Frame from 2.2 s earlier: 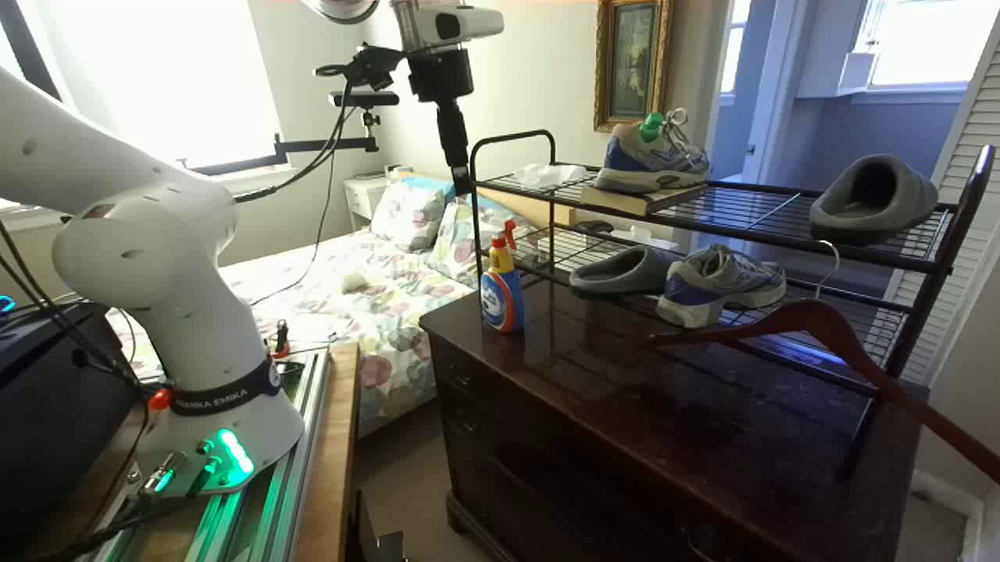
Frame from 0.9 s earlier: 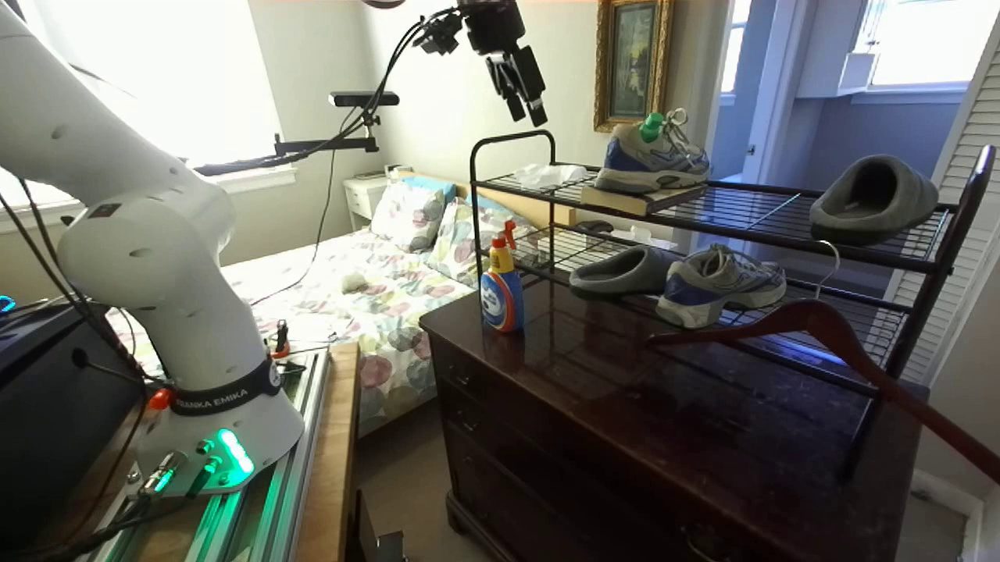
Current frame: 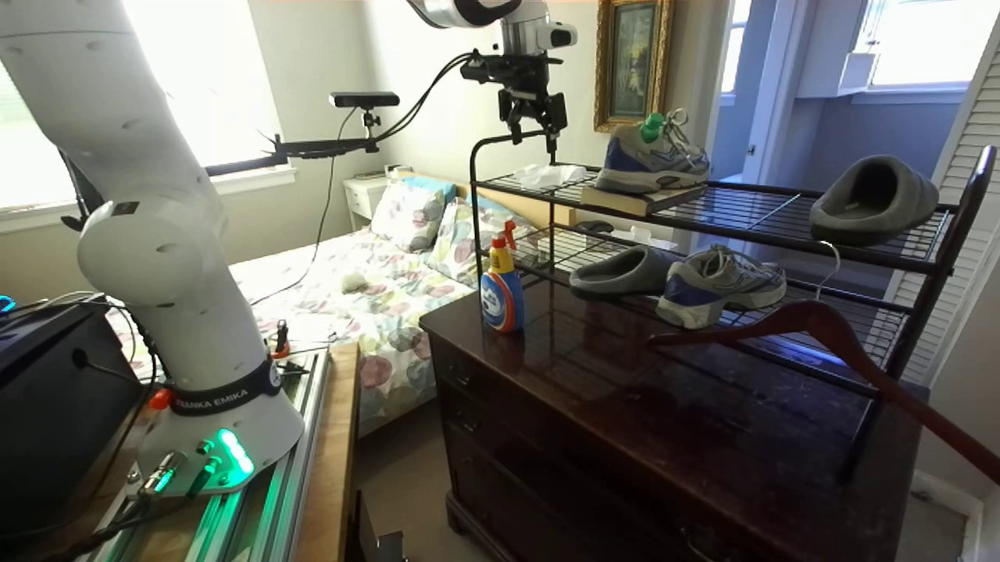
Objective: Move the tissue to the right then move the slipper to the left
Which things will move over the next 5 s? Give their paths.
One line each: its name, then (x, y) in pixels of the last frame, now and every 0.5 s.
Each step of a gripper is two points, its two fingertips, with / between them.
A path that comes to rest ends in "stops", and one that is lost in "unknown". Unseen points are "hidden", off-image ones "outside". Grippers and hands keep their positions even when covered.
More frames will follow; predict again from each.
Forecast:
white tissue: (548, 176) (548, 176) (548, 176) (548, 176) (548, 176) (548, 176) (548, 176) (547, 171) (545, 165) (582, 124) (619, 83)
gripper: (552, 151)/(520, 144) (548, 155)/(519, 145) (538, 170)/(512, 154) (544, 184)/(518, 167) (548, 186)/(522, 170) (548, 187)/(524, 173) (544, 191)/(530, 183) (535, 187)/(535, 187) (532, 157)/(532, 157) (567, 85)/(567, 85) (593, 57)/(593, 57)

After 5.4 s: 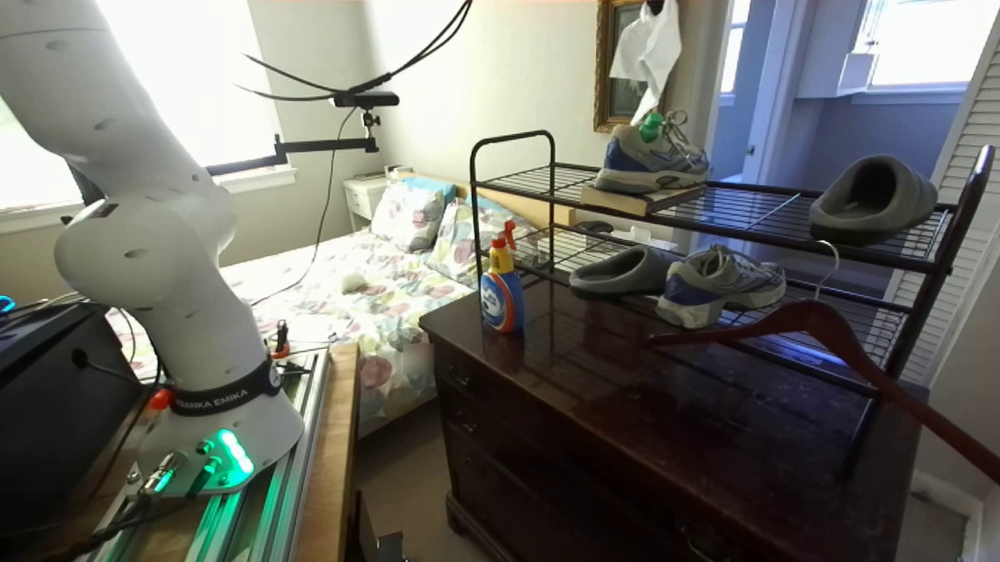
white tissue: (648, 50) (785, 16) (858, 16) hidden hidden (986, 44) hidden (972, 109) (963, 94) (961, 105) (959, 122)
gripper: (661, 10)/(661, 10) outside outside outside outside outside outside outside outside (987, 45)/(986, 44) (938, 81)/(938, 81)

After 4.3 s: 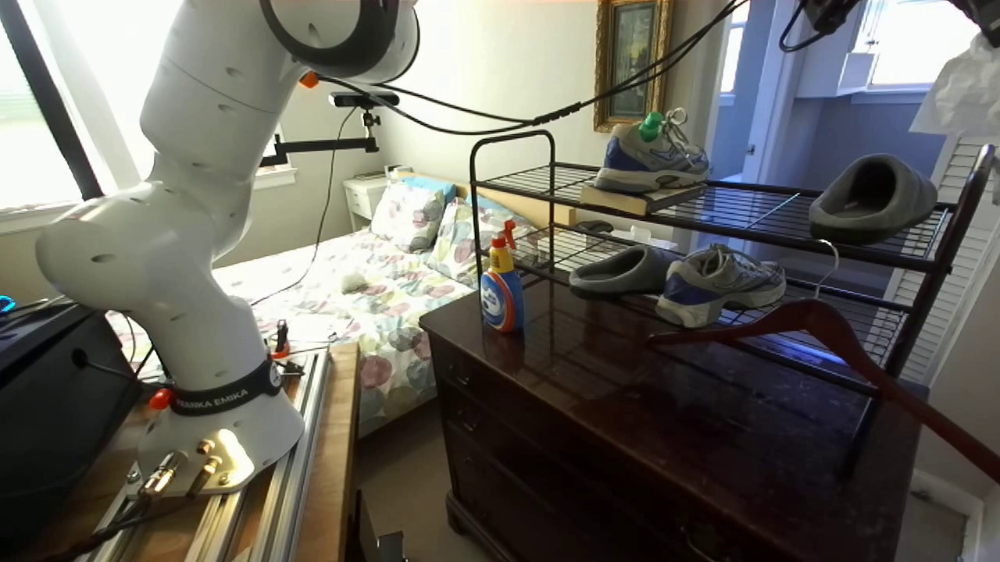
white tissue: (962, 98) (958, 117) (960, 132) (948, 150) (947, 163) (956, 168) (962, 167) (957, 162) (940, 164) (922, 166) (950, 155)
gripper: outside (940, 73)/(939, 72) (949, 100)/(948, 99) (889, 139)/(889, 139) (889, 169)/(889, 169) (901, 176)/(901, 176) (904, 180)/(905, 180) (925, 156)/(925, 155) (872, 166)/(872, 165) (842, 182)/(842, 181) (915, 126)/(915, 126)

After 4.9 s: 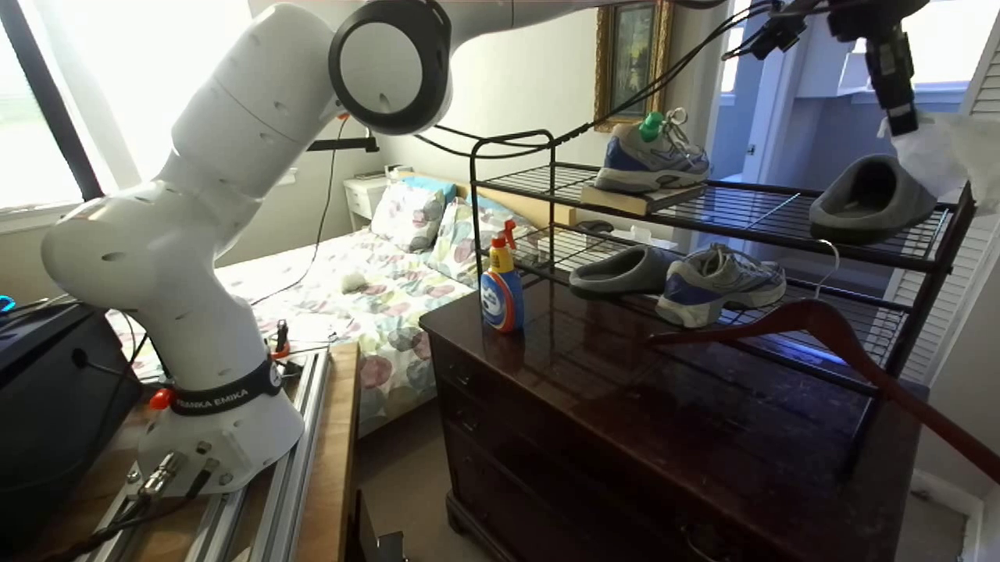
white tissue: (950, 155) (948, 156) (953, 162) (953, 177) (958, 181) (960, 182) (961, 183) (957, 184) (946, 185) (935, 186) (934, 186)
gray slipper: (872, 200) (872, 200) (872, 200) (872, 200) (872, 200) (870, 200) (867, 200) (861, 199) (853, 196) (844, 192) (844, 192)
gripper: (906, 133)/(906, 133) (910, 125)/(910, 125) (918, 142)/(918, 142) (919, 167)/(919, 166) (926, 198)/(926, 198) (938, 201)/(938, 201) (926, 214)/(926, 214) (922, 223)/(923, 211) (889, 182)/(888, 165) (894, 139)/(883, 130) (910, 160)/(870, 159)

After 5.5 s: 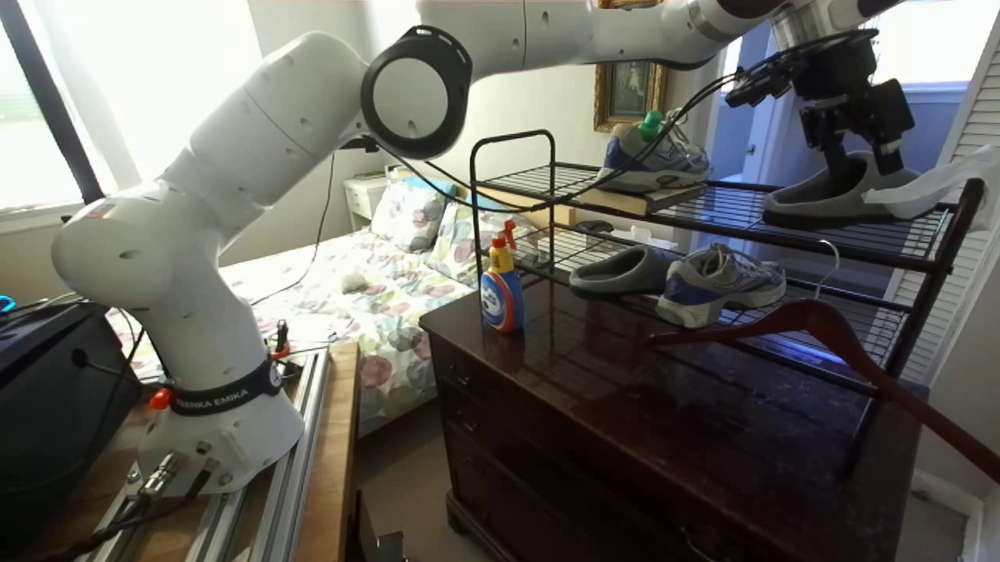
gray slipper: (844, 192) (844, 192) (844, 192) (843, 191) (836, 184) (808, 156) (747, 116) (673, 98) (619, 102) (604, 132) (608, 150)
gripper: (892, 172)/(845, 174) (899, 173)/(851, 175) (913, 175)/(863, 176) (898, 190)/(876, 191) (888, 184)/(884, 185) (843, 159)/(840, 158) (779, 82)/(777, 81) (692, 61)/(690, 61) (635, 98)/(633, 98) (624, 132)/(621, 132) (635, 151)/(633, 151)

